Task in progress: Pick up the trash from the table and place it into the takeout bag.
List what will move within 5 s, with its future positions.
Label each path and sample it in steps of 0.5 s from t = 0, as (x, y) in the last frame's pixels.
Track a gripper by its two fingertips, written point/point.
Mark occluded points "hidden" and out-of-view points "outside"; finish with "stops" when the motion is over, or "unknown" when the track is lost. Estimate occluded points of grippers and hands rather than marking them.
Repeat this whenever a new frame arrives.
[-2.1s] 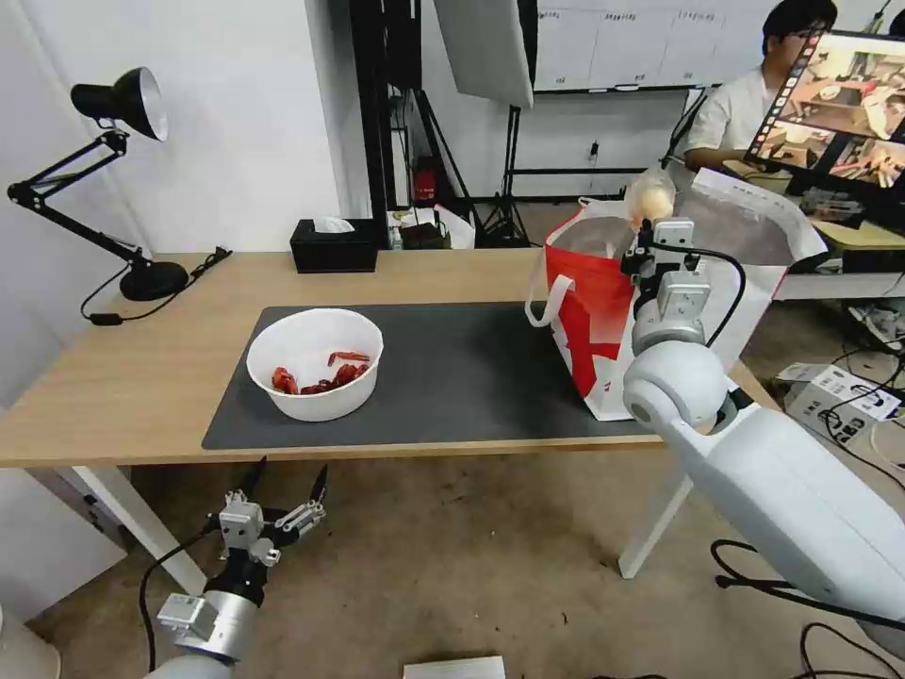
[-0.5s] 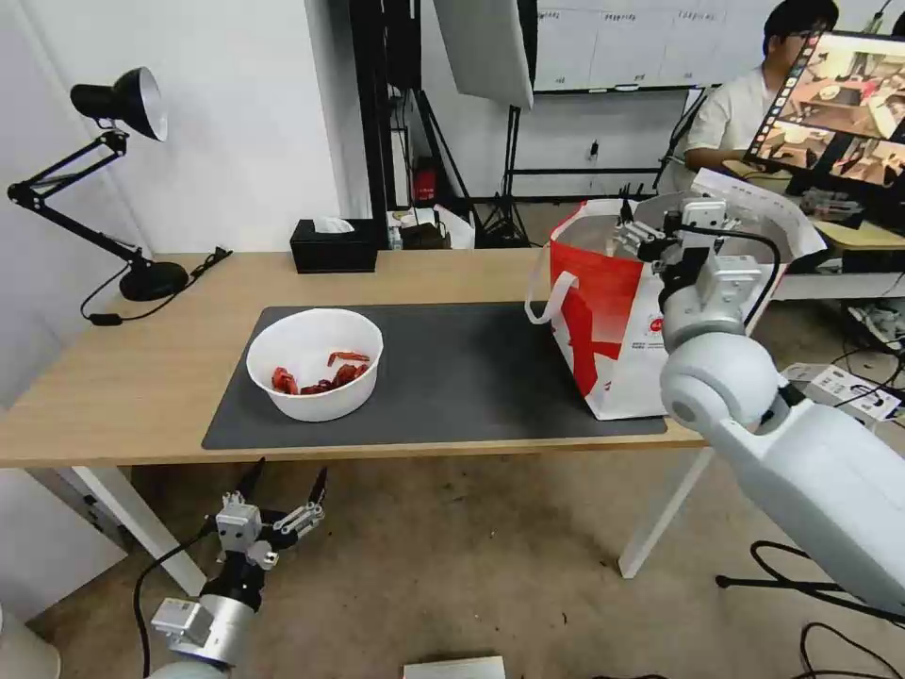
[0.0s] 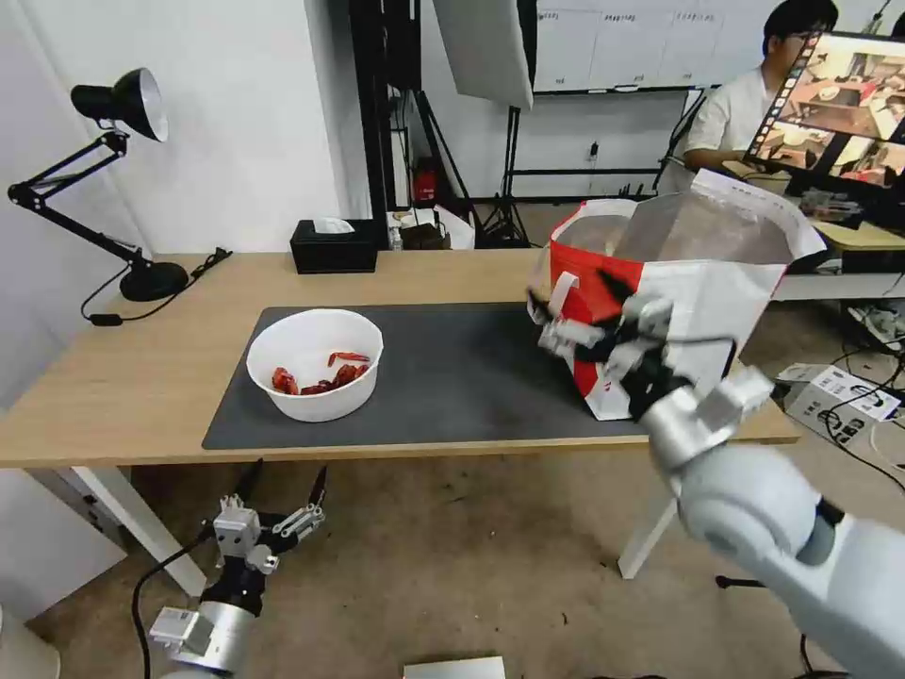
robot's left gripper: (259, 465)/(325, 471) (259, 474)/(327, 482) (262, 479)/(329, 487) (263, 480)/(329, 488) (232, 412)/(298, 414) (214, 330)/(276, 337) (216, 350)/(271, 349) (231, 372)/(275, 353) (227, 387)/(272, 365) (243, 381)/(288, 360) (261, 379)/(281, 370)
robot's right gripper: (591, 283)/(524, 304) (580, 408)/(525, 431) (606, 459)/(548, 473) stops

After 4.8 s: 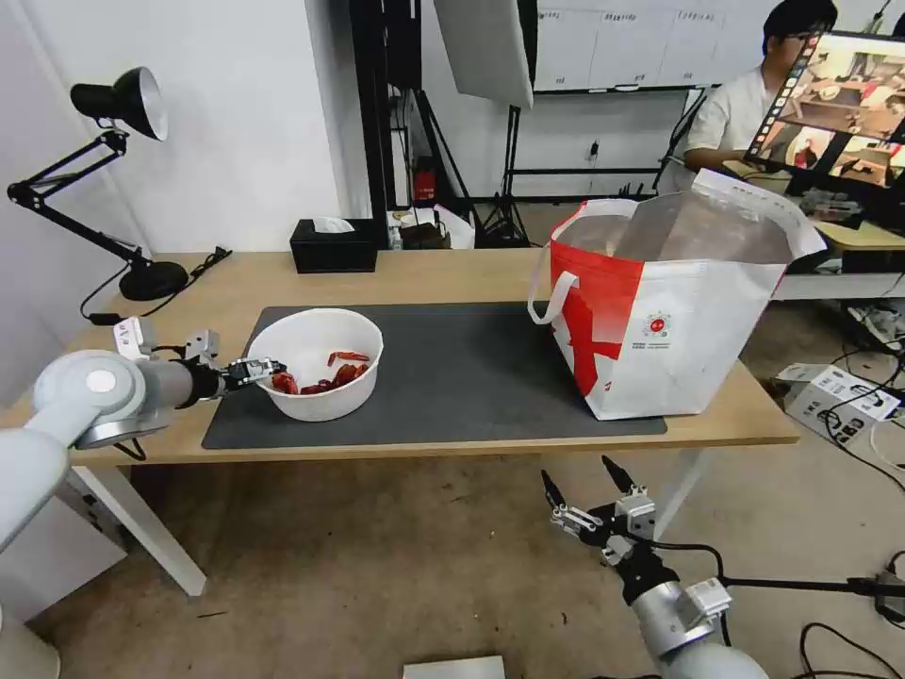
white bowl with crayfish shells: (315, 364) (312, 378) (338, 334) (444, 226) (525, 205) (607, 184) (637, 186) (641, 201) (646, 220) (633, 250) (623, 274)
robot's left gripper: (252, 382)/(284, 367) (271, 376)/(271, 376) (294, 328)/(294, 328) (386, 220)/(386, 220) (500, 142)/(500, 141) (563, 162)/(564, 162) (564, 179)/(565, 179) (573, 183)/(573, 183) (592, 189)/(592, 189) (601, 205)/(613, 207) (600, 212)/(646, 223)

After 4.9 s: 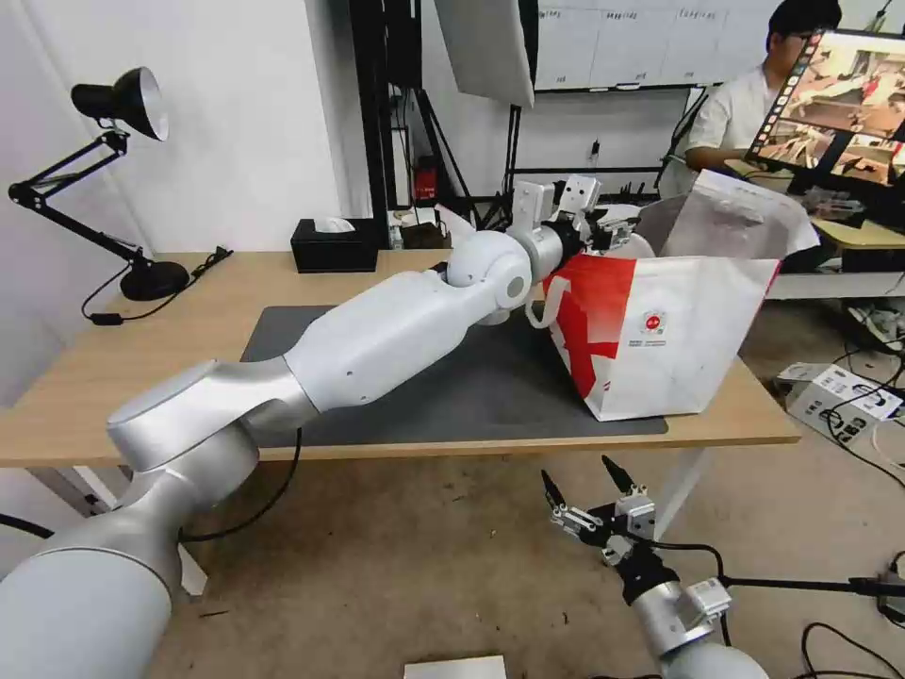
robot's left gripper: (603, 212)/(643, 221) (578, 198)/(639, 211) (499, 180)/(560, 194) (419, 214)/(474, 225) (342, 261)/(395, 272) (285, 310)/(343, 315) (261, 377)/(321, 376) (236, 394)/(299, 392) (226, 421)/(293, 425) (226, 458)/(293, 461) (234, 467)/(299, 468)

